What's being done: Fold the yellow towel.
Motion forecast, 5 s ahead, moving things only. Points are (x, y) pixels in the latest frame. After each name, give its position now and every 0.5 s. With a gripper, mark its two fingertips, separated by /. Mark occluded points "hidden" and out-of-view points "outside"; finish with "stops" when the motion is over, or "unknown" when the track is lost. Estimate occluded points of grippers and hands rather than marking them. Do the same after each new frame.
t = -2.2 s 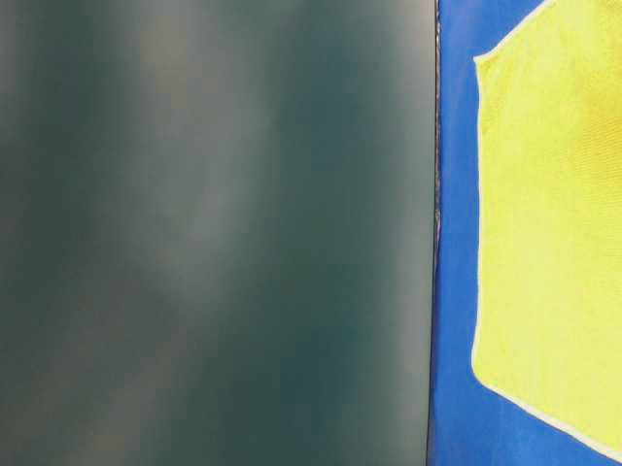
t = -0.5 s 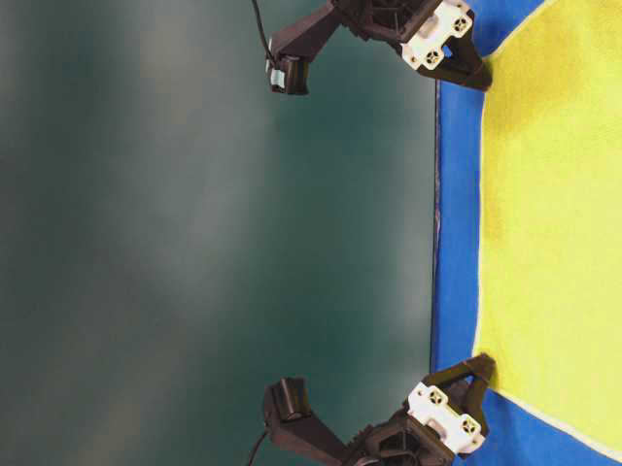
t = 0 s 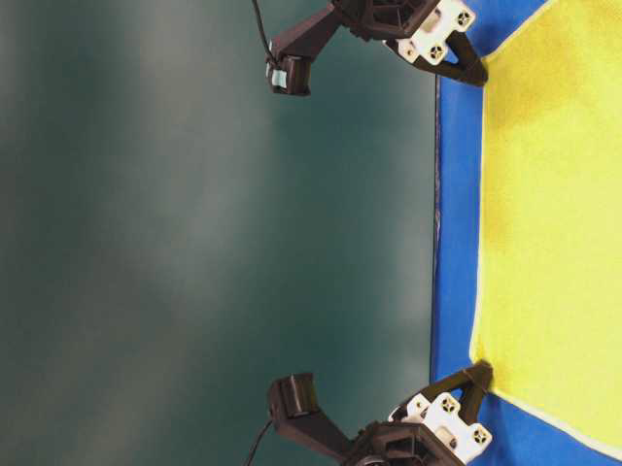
yellow towel: (564, 221) (542, 219) (557, 220) (572, 221) (586, 221) (590, 221) (590, 221) (590, 221) (590, 221) (569, 219) (515, 212)
robot's left gripper: (471, 363)/(477, 360) (422, 352)/(427, 349) (427, 352)/(433, 349) (516, 396)/(526, 400) (605, 440)/(620, 452) (588, 416)/outside (481, 381)/(540, 427) (507, 371)/(556, 385) (515, 367)/(558, 372) (552, 391)/(561, 393) (431, 373)/(436, 374)
robot's right gripper: (477, 89)/(467, 82) (433, 88)/(424, 82) (434, 83)/(425, 76) (502, 30)/(490, 30) outside outside outside/(484, 11) (534, 28)/(494, 29) (581, 32)/(538, 27) (554, 32)/(539, 31) (421, 24)/(413, 20)

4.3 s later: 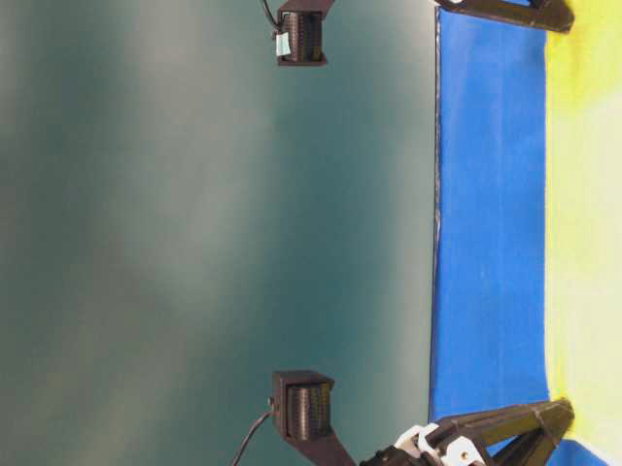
yellow towel: (591, 221) (537, 215) (484, 208) (445, 199) (428, 186) (452, 136) (496, 33) (540, 75) (541, 144) (546, 159) (550, 168)
robot's left gripper: (550, 389)/(559, 391) (514, 384)/(522, 385) (344, 374)/(348, 376) (321, 358)/(325, 363) (302, 216)/(307, 219) (323, 100)/(329, 98) outside outside (603, 178)/(618, 178) (608, 185)/outside (497, 227)/(562, 243)
robot's right gripper: (565, 30)/(550, 29) (499, 30)/(487, 29) (319, 8)/(316, 6) (325, 43)/(321, 37) (286, 161)/(283, 151) (291, 186)/(288, 175) (305, 82)/(301, 72) (380, 150)/(374, 140) (390, 212)/(383, 202) (391, 212)/(385, 201) (399, 217)/(382, 187)

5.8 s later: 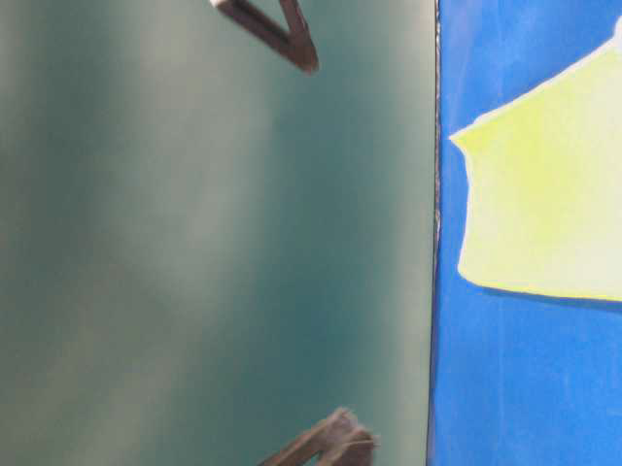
yellow towel: (556, 183) (556, 183) (556, 183) (556, 183) (556, 183) (550, 181) (539, 180) (529, 177) (538, 174) (560, 170) (575, 163)
robot's left gripper: (337, 406)/(362, 434) (312, 434)/(332, 455) (296, 367)/(312, 366) (375, 267)/(396, 246) (440, 262)/(464, 239) (465, 250)/(471, 246) (424, 246)/(431, 241) (406, 245)/(412, 241) (420, 259)/(429, 258) (540, 278)/(552, 279) (611, 272)/outside
robot's right gripper: (304, 81)/(302, 65) (308, 19)/(311, 14) (306, 60)/(307, 45) (420, 148)/(403, 122) (487, 149)/(466, 122) (484, 141)/(476, 129) (445, 135)/(437, 123) (423, 129)/(417, 116) (421, 90)/(413, 81) (514, 45)/(500, 41) (577, 24)/(560, 23)

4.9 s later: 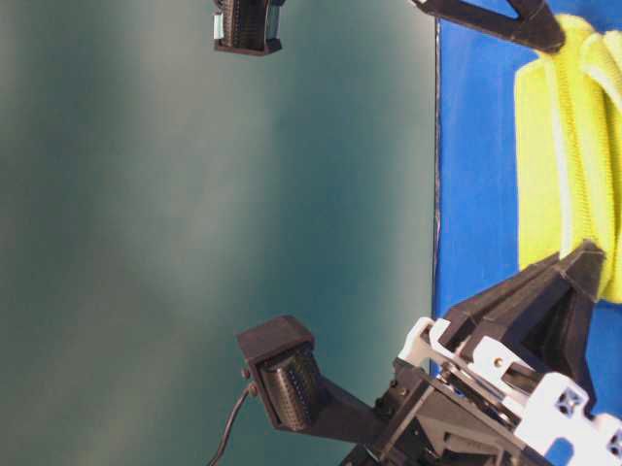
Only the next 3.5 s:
yellow towel: (575, 163) (577, 171) (577, 181) stops
robot's left gripper: (607, 270)/outside (613, 275)/outside (559, 270)/outside (365, 329)/(409, 361) outside outside outside outside
robot's right gripper: (575, 22)/(558, 21) (598, 44)/(572, 41) (585, 47)/(541, 43) (395, 16)/(379, 20) outside outside outside outside

